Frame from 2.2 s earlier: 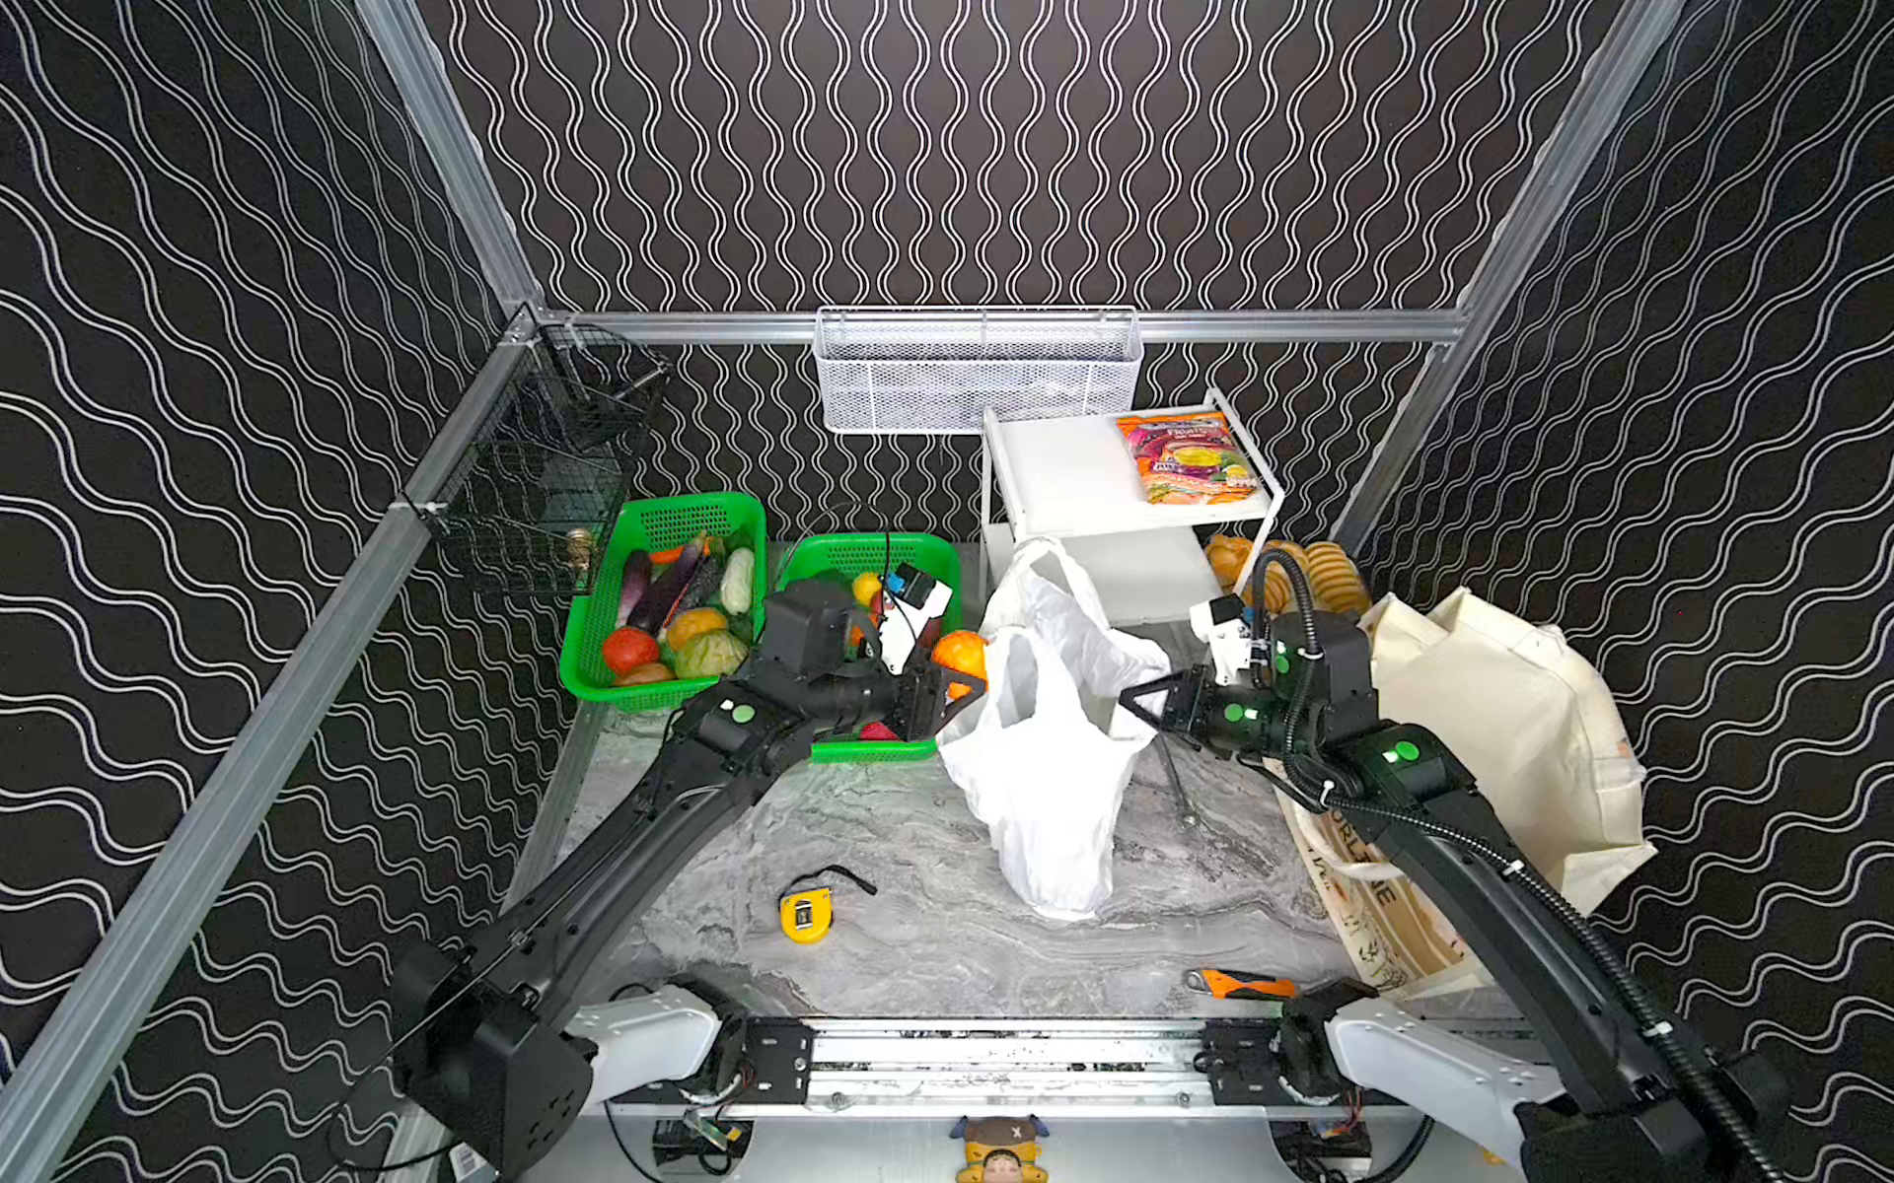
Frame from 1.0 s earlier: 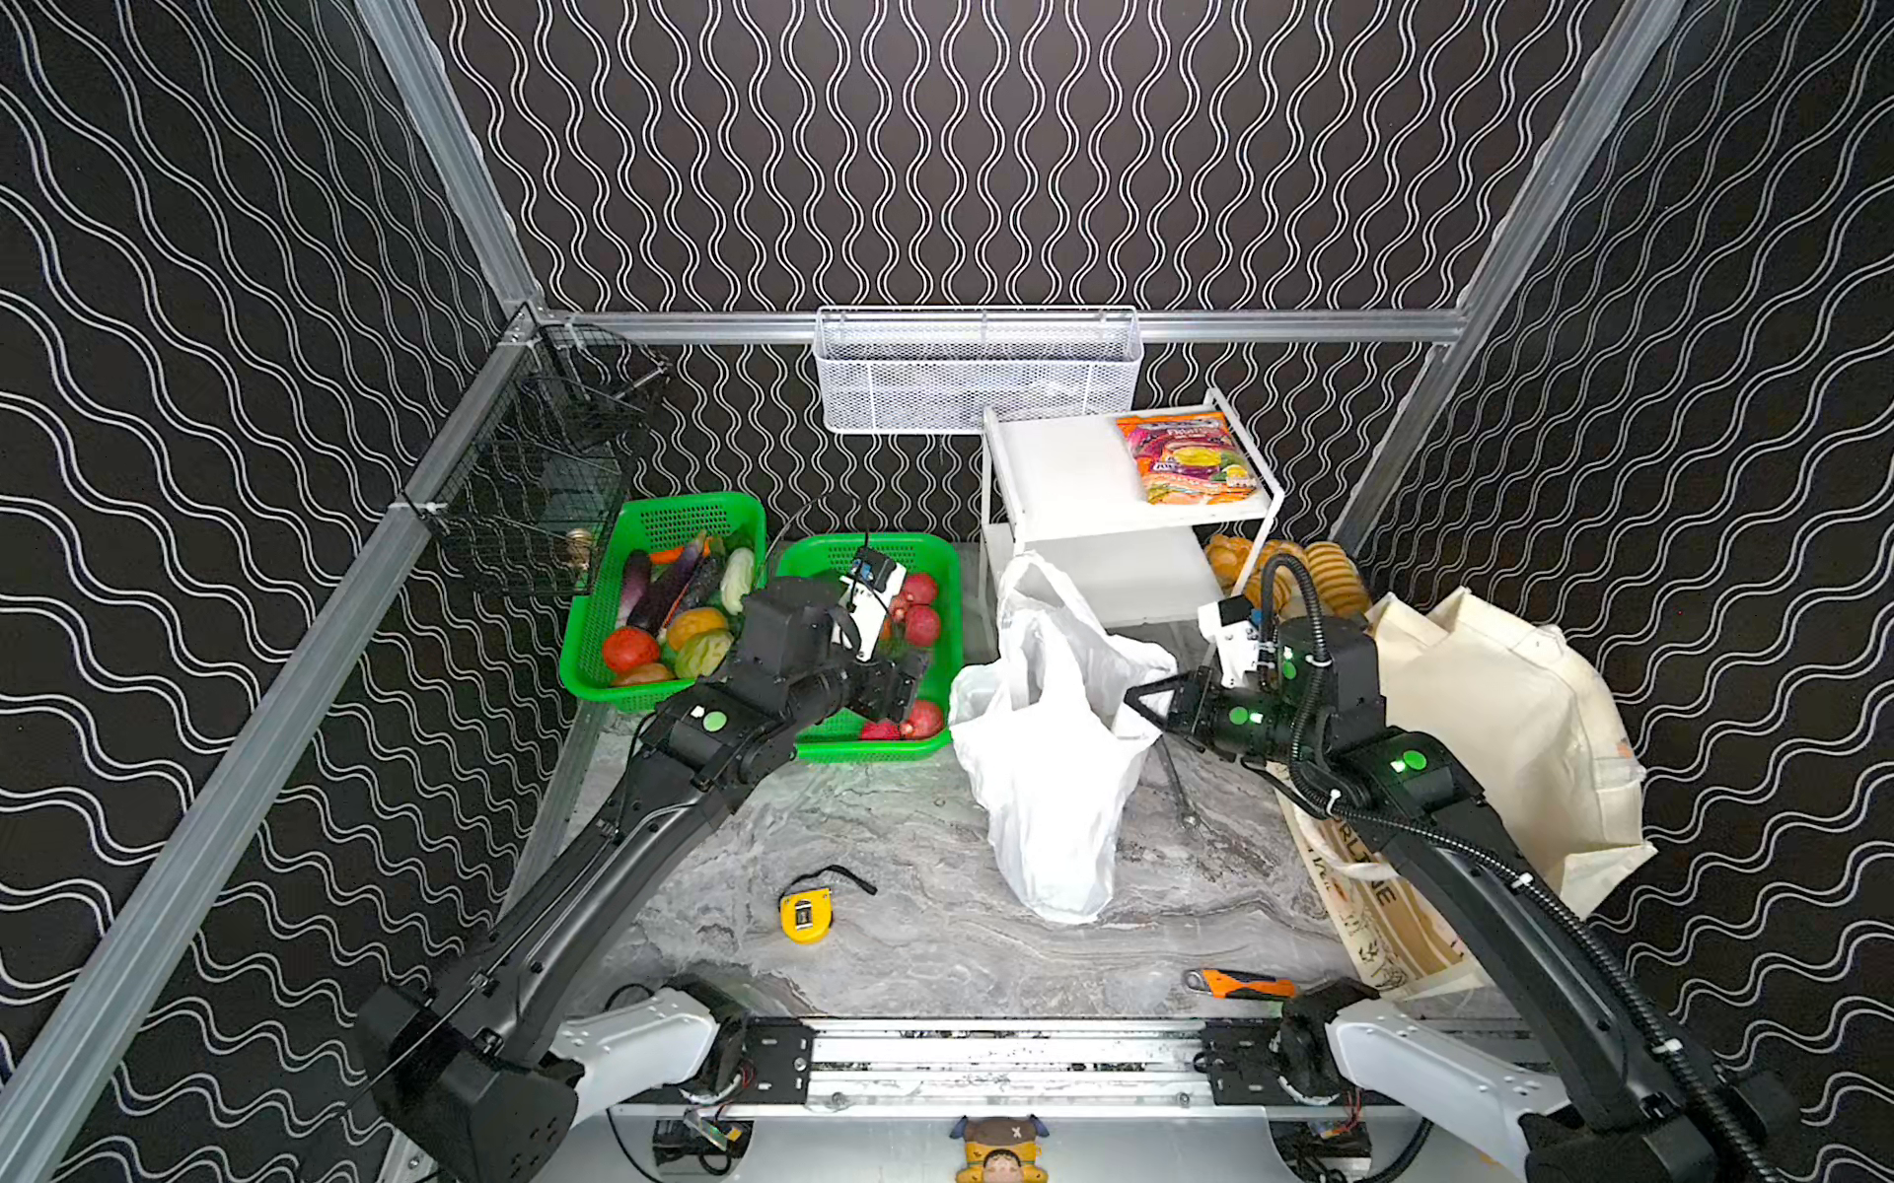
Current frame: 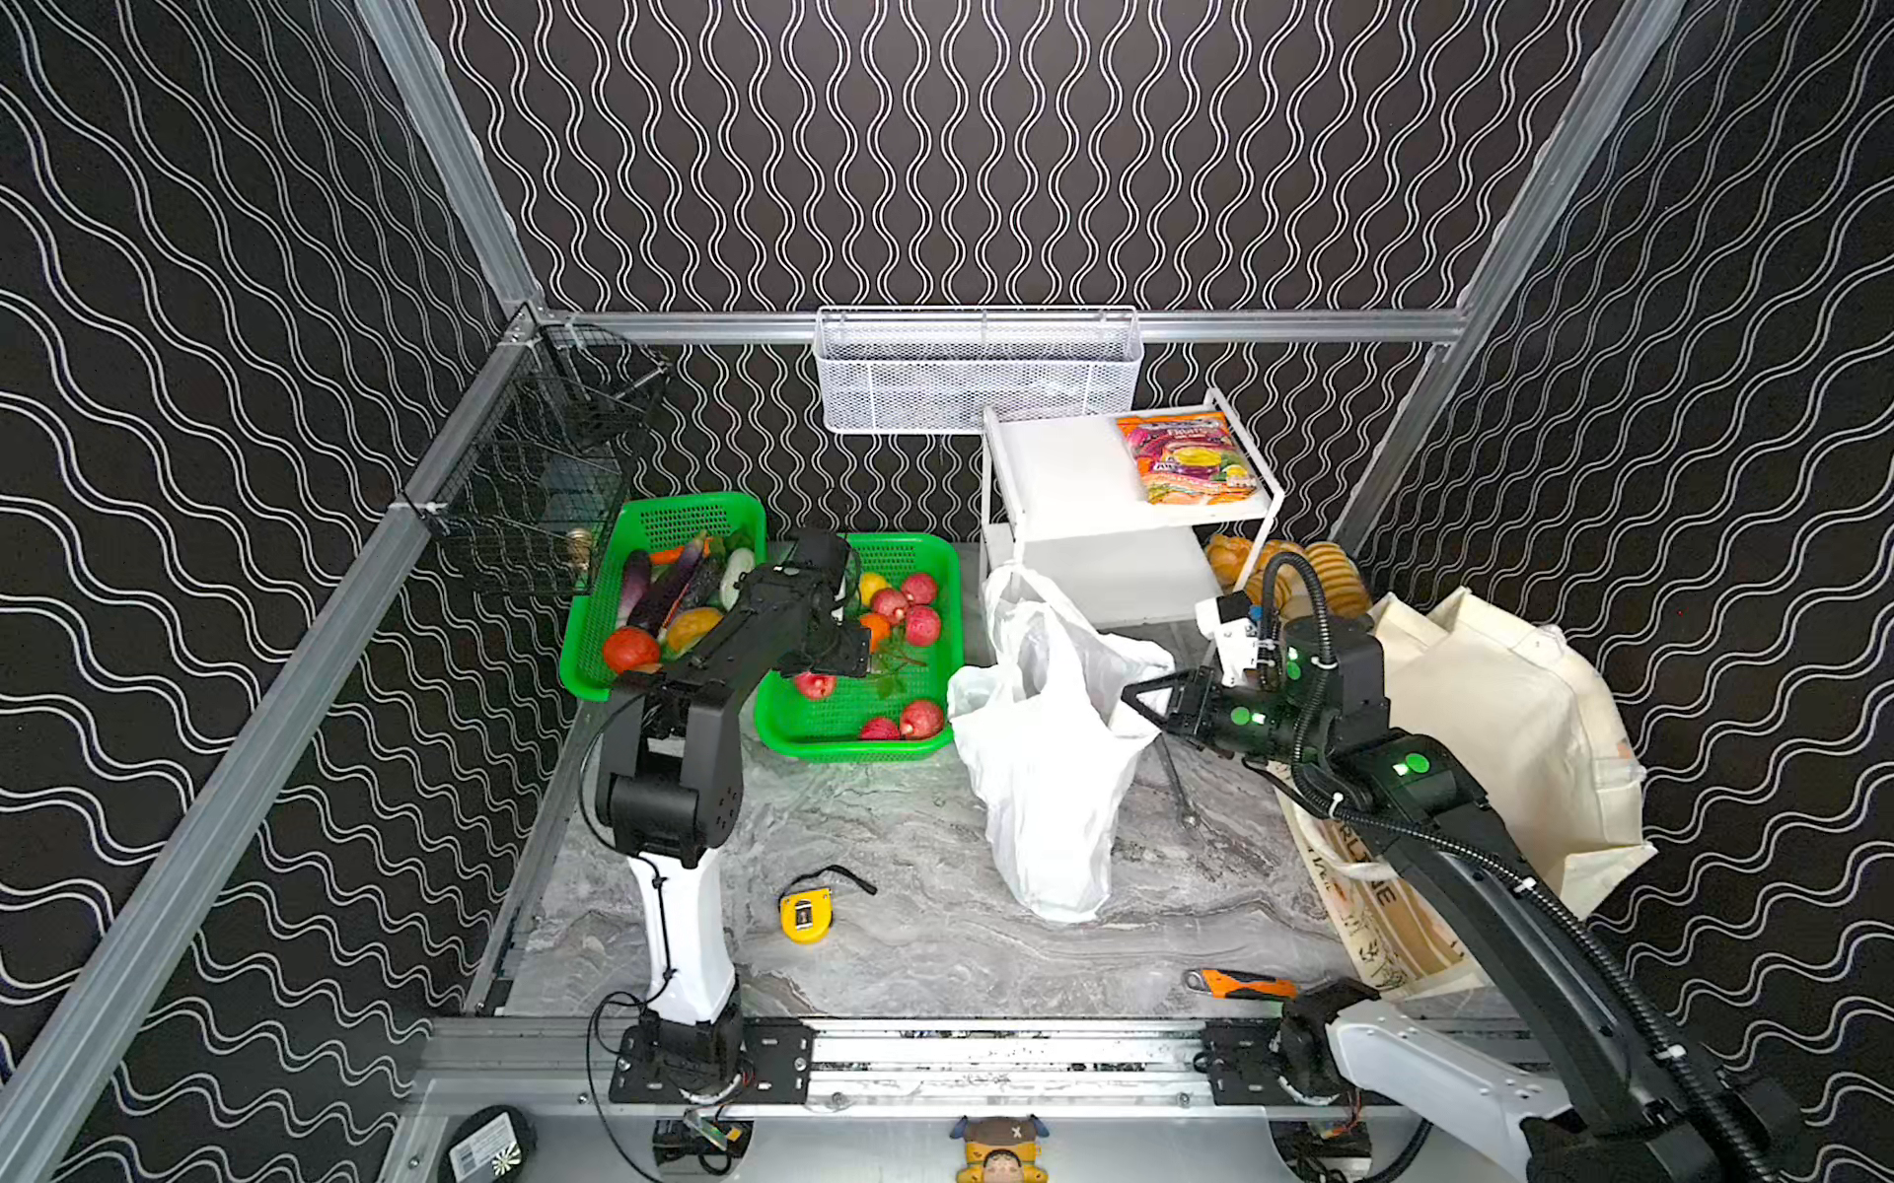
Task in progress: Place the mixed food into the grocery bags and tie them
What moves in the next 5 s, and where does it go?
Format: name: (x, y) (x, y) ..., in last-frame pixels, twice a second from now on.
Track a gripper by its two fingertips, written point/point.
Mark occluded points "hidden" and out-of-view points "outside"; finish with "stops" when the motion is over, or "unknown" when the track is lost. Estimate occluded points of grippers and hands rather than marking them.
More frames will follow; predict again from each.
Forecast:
red apple: (814, 680) (811, 680) (814, 677) (906, 642) (1030, 677) hidden hidden hidden hidden hidden hidden
left gripper: (838, 680)/(805, 668) (834, 683)/(799, 668) (838, 683)/(802, 668) (929, 657)/(920, 627) (1042, 695)/(1039, 662) (1054, 693)/(1056, 658) (1059, 694)/(1064, 657) (1062, 690)/(1062, 655) (1006, 677)/(999, 649) (919, 679)/(919, 650) (920, 687)/(896, 672)

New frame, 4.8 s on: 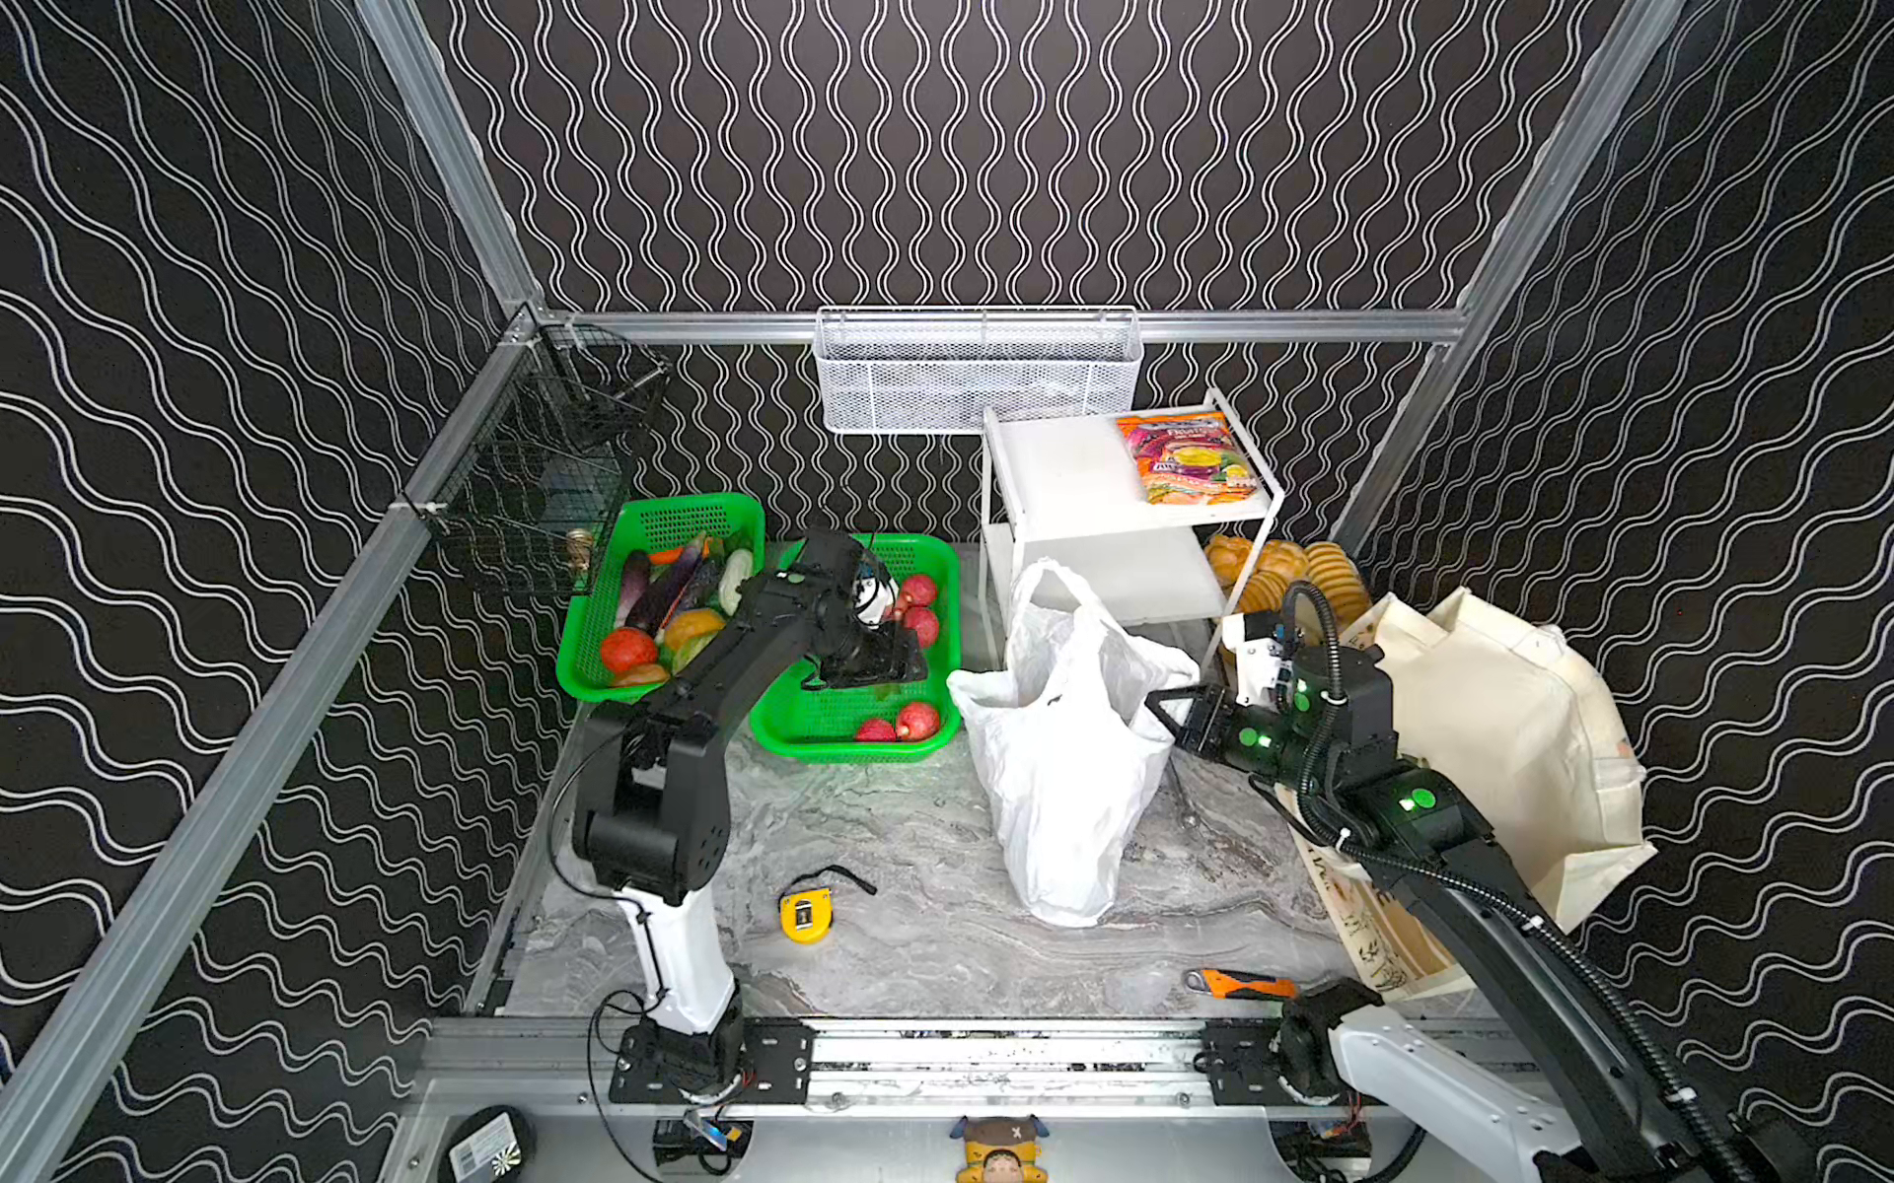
pinkish-red peach: (917, 722) (913, 722) (900, 725) (937, 688) (988, 665) (1013, 653) hidden hidden (1051, 701) stops
left gripper: (917, 677)/(903, 654) (925, 702)/(885, 700) (920, 716)/(873, 713) (960, 686)/(931, 672) (1012, 662)/(997, 642) (1032, 662)/(1027, 634) (1061, 672)/(1061, 648) (1042, 662)/(1024, 648) (985, 677)/(980, 650) (997, 670)/(988, 648) (1027, 656)/(1011, 645)

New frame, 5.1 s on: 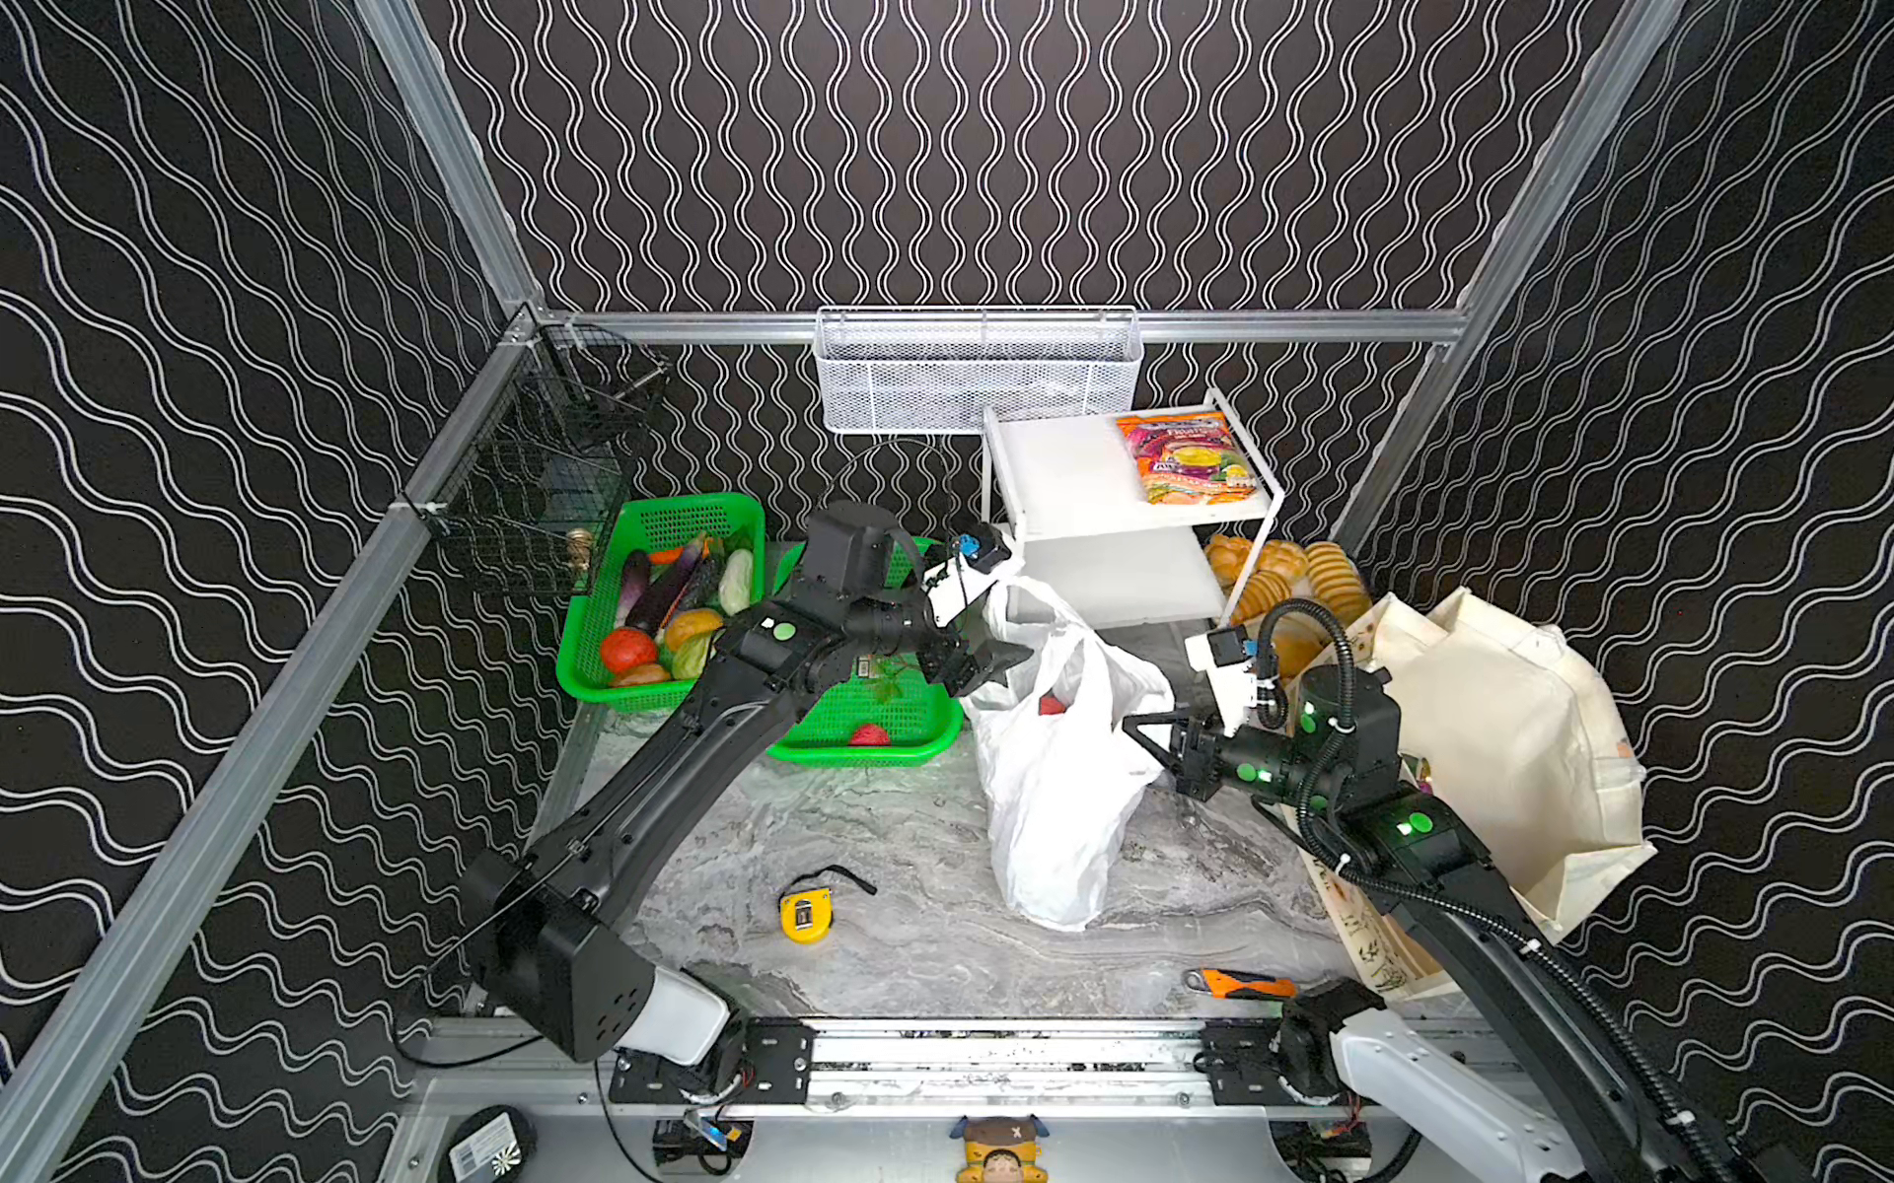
white plastic bag: (1062, 757) (1053, 759) (1046, 763) (1037, 778) (1029, 794) (1027, 799) (1023, 793) (1005, 775) (965, 739) (942, 703) (955, 710)
pinkish-red peach: (1054, 710) (1035, 717) (1021, 726) (1004, 744) (982, 784) (980, 784) (980, 786) (980, 787) hidden hidden hidden
green fruit basket: (864, 648) (864, 648) (864, 648) (864, 648) (864, 648) (864, 648) (862, 648) (860, 648) (855, 648) (860, 616) (861, 603)
left gripper: (1033, 654)/(1015, 645) (1031, 628)/(1021, 617) (1029, 612)/(1023, 600) (1025, 613)/(1019, 601) (1018, 615)/(1012, 603) (1015, 615)/(1009, 603) (969, 634)/(963, 620) (906, 630)/(901, 611) (820, 594)/(814, 562) (811, 533)/(801, 509) (829, 545)/(822, 515)
right gripper: (1122, 719)/(1125, 728) (1140, 700)/(1143, 713) (1135, 689)/(1138, 704) (1041, 691)/(1038, 708) (1017, 701)/(995, 728) (985, 716)/(968, 742) (1048, 688)/(1040, 705) (1067, 646)/(1064, 658) (1018, 583)/(1015, 594) (1029, 574)/(1026, 586) (1057, 590)/(1055, 602)

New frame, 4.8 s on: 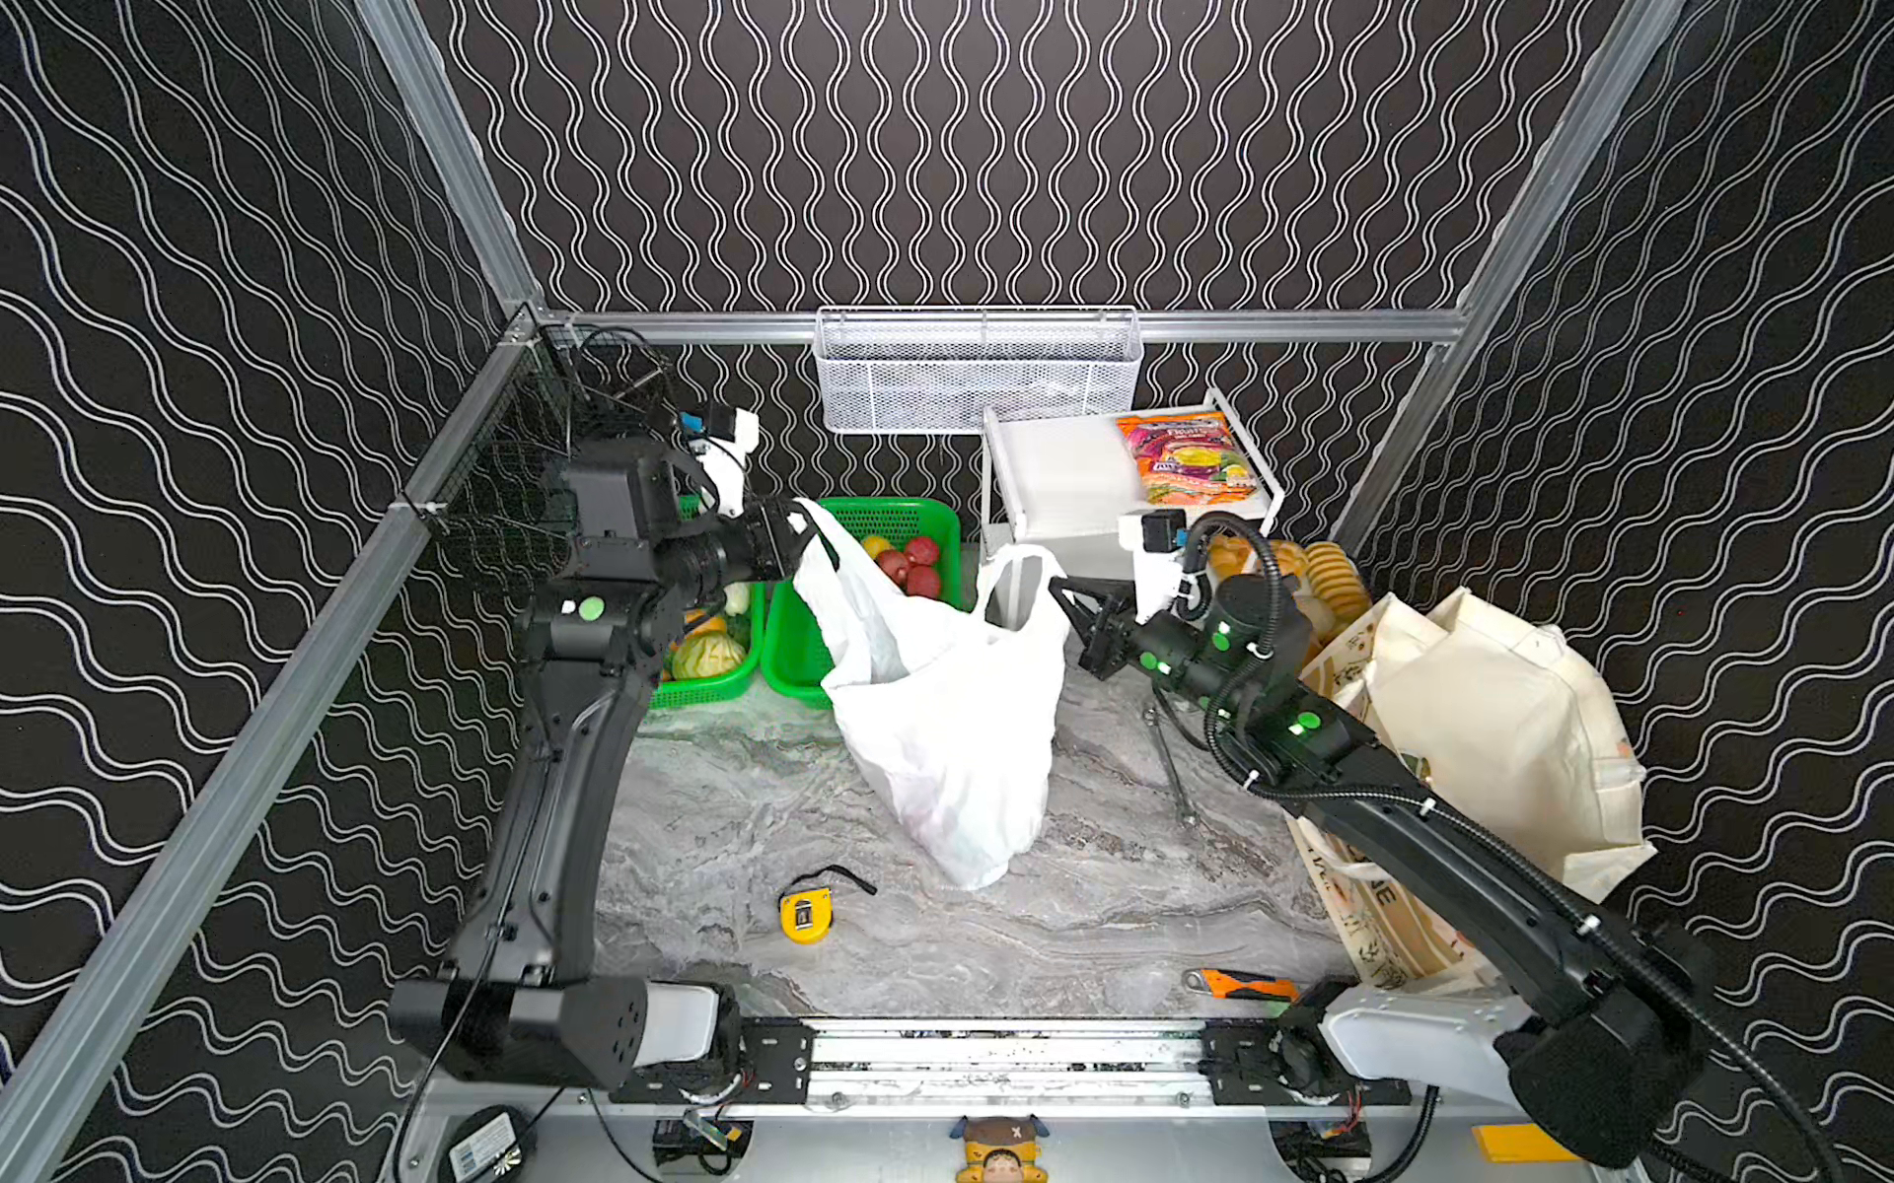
white plastic bag: (944, 698) (972, 729) (994, 756) (994, 765) (992, 775) (980, 783) (970, 782) (983, 759) (995, 735) (1032, 738) (1041, 744)
pinkish-red peach: hidden hidden (958, 790) (957, 793) (954, 795) hidden hidden hidden hidden (965, 733) (965, 737)
left gripper: (814, 532)/(799, 509) (852, 565)/(857, 523) (898, 598)/(917, 546) (980, 631)/(991, 599) (1043, 649)/(1049, 635) (1045, 616)/(1047, 605) (1049, 595)/(1048, 582) (1026, 599)/(1034, 577) (1002, 603)/(1021, 572) (944, 655)/(938, 624) (903, 674)/(895, 651)
right gripper: (1054, 577)/(1051, 589) (1062, 610)/(1060, 621) (1069, 636)/(1069, 648) (1074, 639)/(1072, 651) (1078, 640)/(1072, 659) (1040, 654)/(1037, 681) (995, 672)/(1003, 692) (1043, 646)/(1046, 662) (1091, 620)/(1089, 633) (1125, 620)/(1123, 632) (1129, 628)/(1129, 639)

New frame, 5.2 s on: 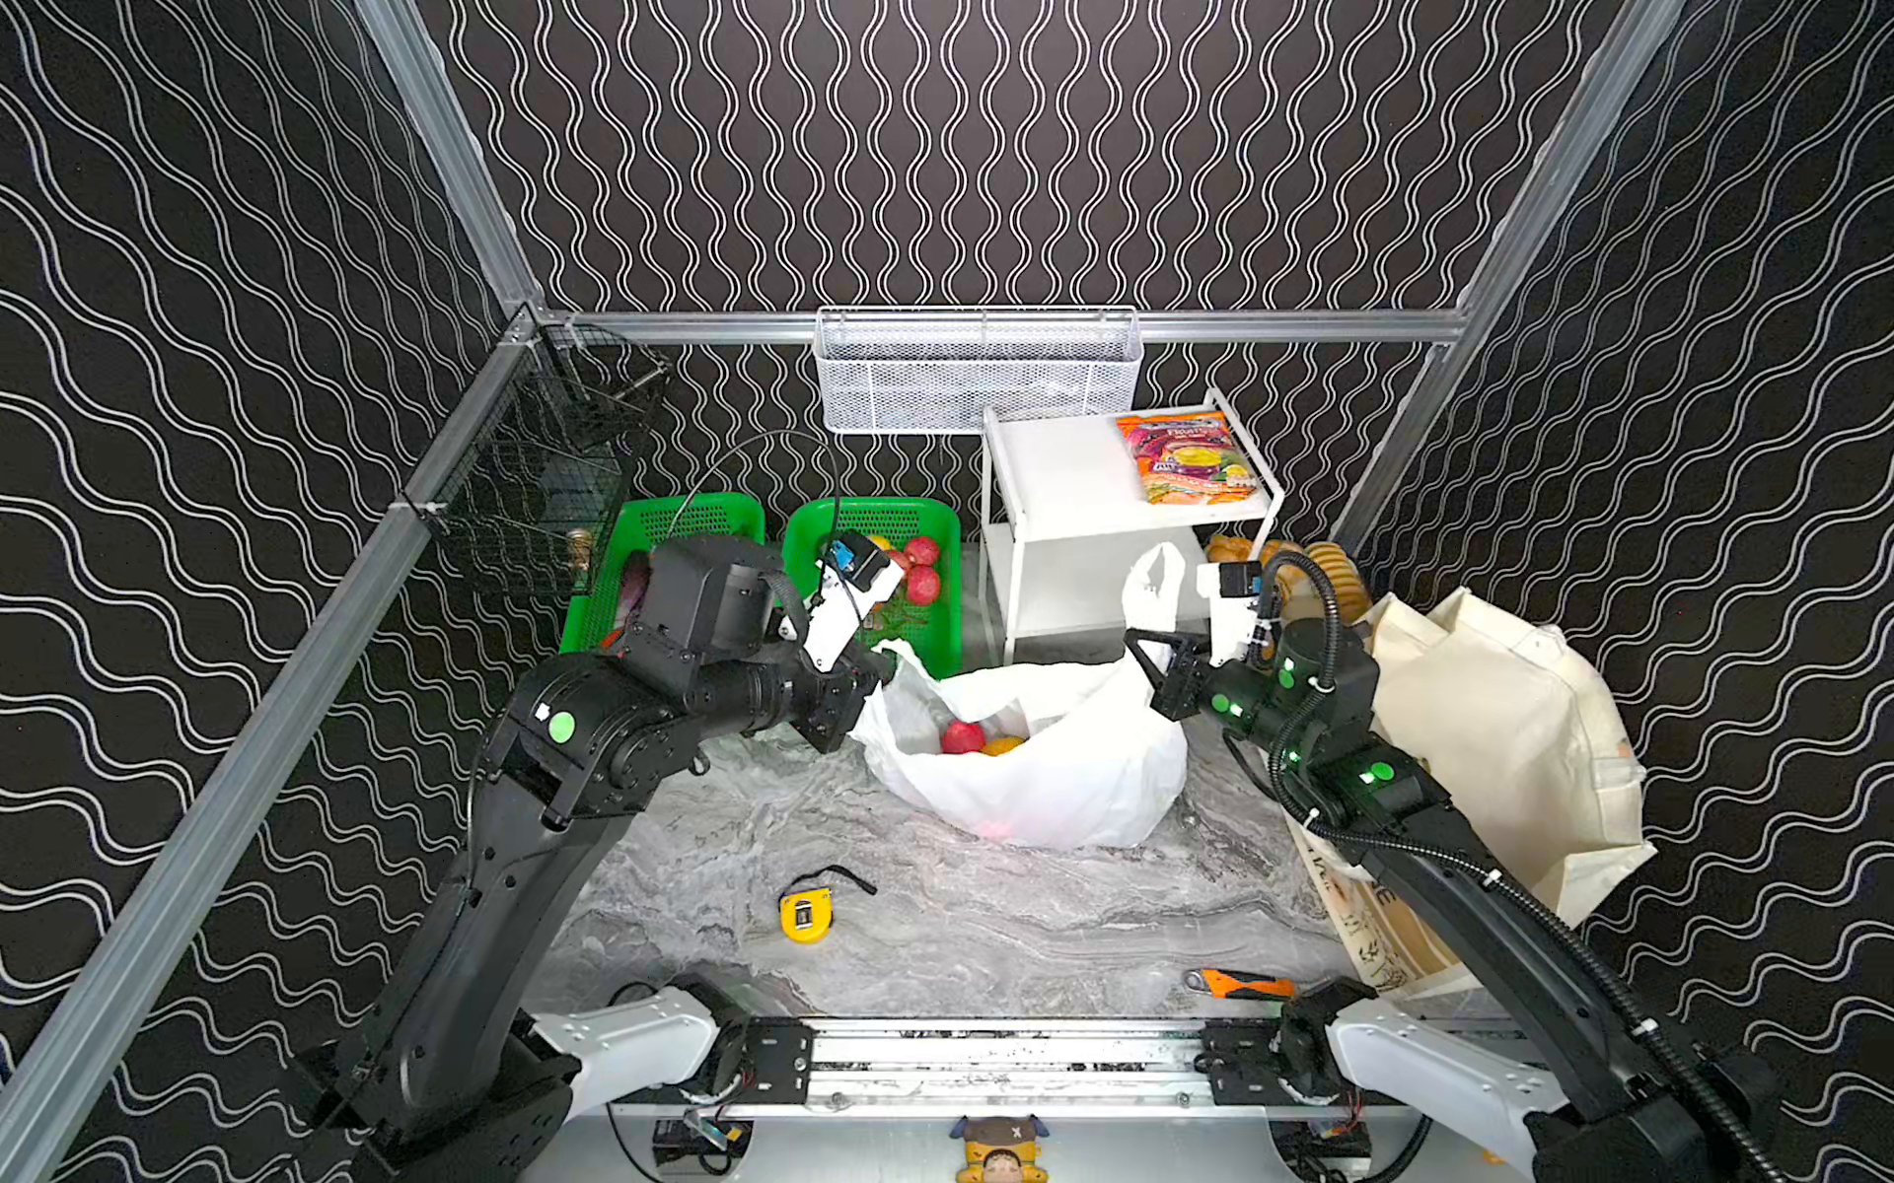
white plastic bag: (1039, 745) (1040, 774) (1041, 802) (1043, 818) (1046, 827) stops
left gripper: (891, 671)/(894, 654) (922, 660)/(922, 643) (952, 649)/(950, 631) (1000, 648)/(999, 632) (1057, 655)/(1060, 641) (1103, 661)/(1109, 649) (1103, 670)/(1108, 657) (1111, 676)/(1114, 662) (1101, 682)/(1085, 653) (1086, 727)/(1060, 694) (1067, 748)/(1044, 723)
right gripper: (1127, 630)/(1127, 642) (1110, 650)/(1111, 661) (1093, 669)/(1095, 681) (1088, 689)/(1088, 705) (1090, 709)/(1087, 730) (1091, 728)/(1085, 752) (1087, 739)/(1081, 752) (1079, 725)/(1073, 739) (1072, 712)/(1067, 725) (1073, 701)/(1069, 713) (1075, 699)/(1072, 710)

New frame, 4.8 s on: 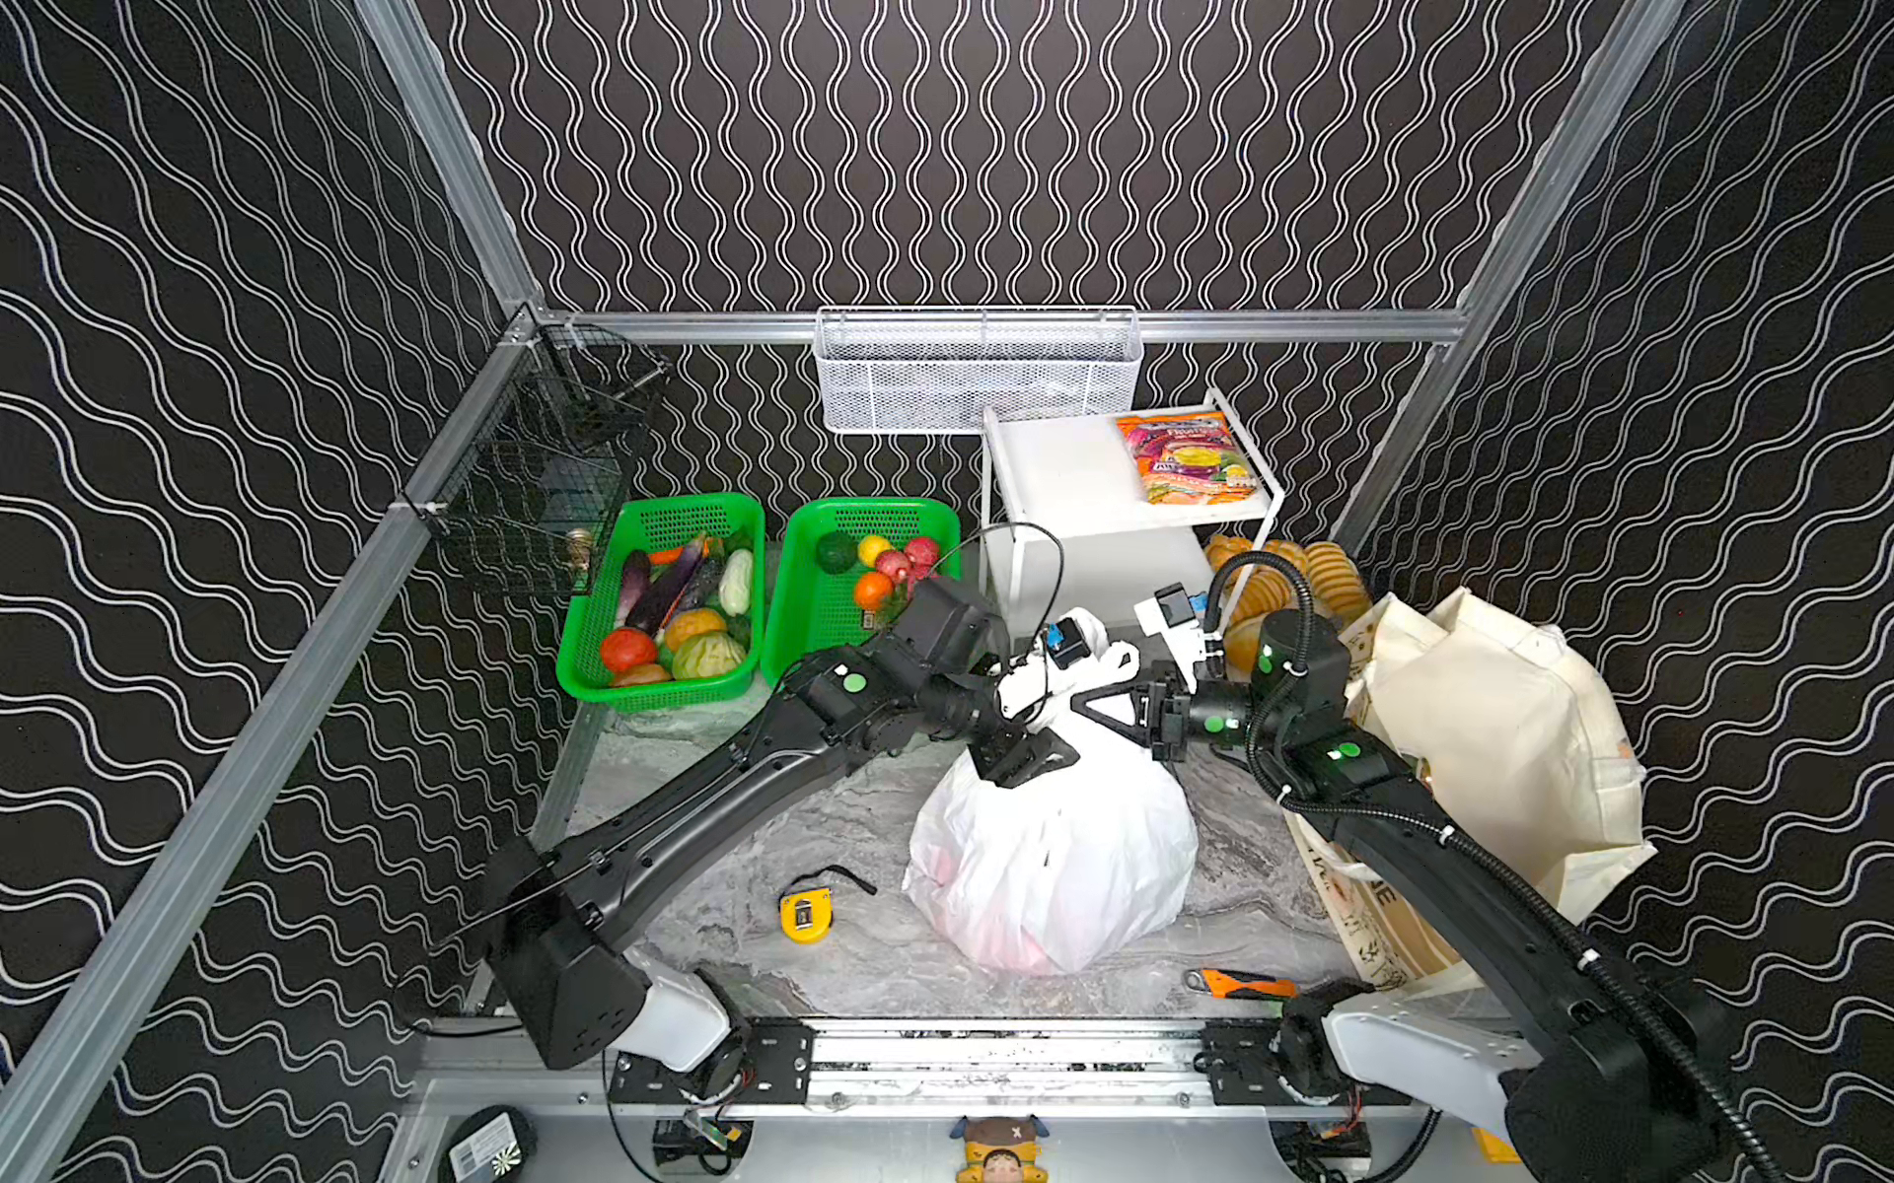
left gripper: (1077, 760)/(1048, 728) (1051, 731)/(1039, 716) (1012, 683)/(1009, 651) (1077, 648)/(1086, 633) (1077, 691)/(1075, 673) (1077, 734)/(1065, 713) (1076, 770)/(1056, 746) stops

